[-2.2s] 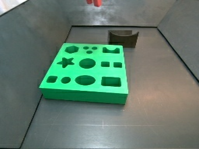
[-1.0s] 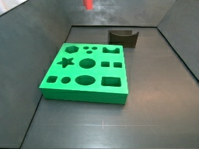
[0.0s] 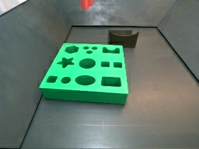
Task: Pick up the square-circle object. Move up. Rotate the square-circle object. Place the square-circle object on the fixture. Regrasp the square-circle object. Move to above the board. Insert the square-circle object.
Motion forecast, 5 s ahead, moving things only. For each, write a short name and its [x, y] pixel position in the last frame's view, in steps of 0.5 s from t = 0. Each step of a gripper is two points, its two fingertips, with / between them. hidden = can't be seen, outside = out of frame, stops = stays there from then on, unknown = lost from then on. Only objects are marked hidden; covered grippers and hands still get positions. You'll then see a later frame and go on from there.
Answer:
red square-circle two-pronged peg: [86, 0] [86, 0] [87, 0] [87, 0] [87, 2] [87, 13] [88, 25] [88, 33] stops
gripper: outside outside outside outside outside [83, 11]/[93, 11] [84, 26]/[93, 26] [80, 33]/[99, 33] [79, 21]/[99, 21] [78, 16]/[98, 14] [79, 17]/[97, 13]

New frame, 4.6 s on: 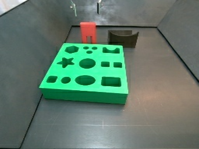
gripper: [78, 16]/[98, 14] [80, 17]/[96, 13] [82, 18]/[94, 13] [85, 18]/[91, 12] [89, 19]/[88, 12] [93, 18]/[84, 12] [96, 17]/[82, 13] [98, 16]/[79, 14] [98, 15]/[78, 15] [98, 21]/[78, 21] [97, 32]/[79, 31]

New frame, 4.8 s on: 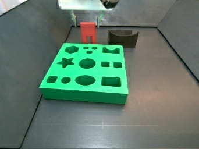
red square-circle two-pronged peg: [89, 34] [88, 26] [88, 19] [89, 6] [89, 1] hidden hidden hidden [89, 0] [83, 16] [74, 34]
gripper: [98, 28]/[79, 28] [93, 33]/[84, 33] [94, 21]/[85, 21] [95, 6]/[85, 6] outside outside outside outside outside [95, 15]/[81, 14] [78, 40]/[64, 39]

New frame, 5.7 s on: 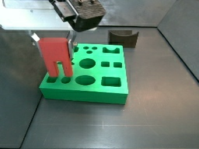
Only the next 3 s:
red square-circle two-pronged peg: [57, 56] [51, 60] [48, 62] [47, 61] [49, 62] [53, 64] [54, 65]
gripper: [66, 56]/[52, 56] [60, 61]/[45, 61] [58, 61]/[43, 61] [58, 61]/[43, 61] [60, 61]/[45, 61] [64, 64]/[49, 63] [65, 68]/[51, 66]

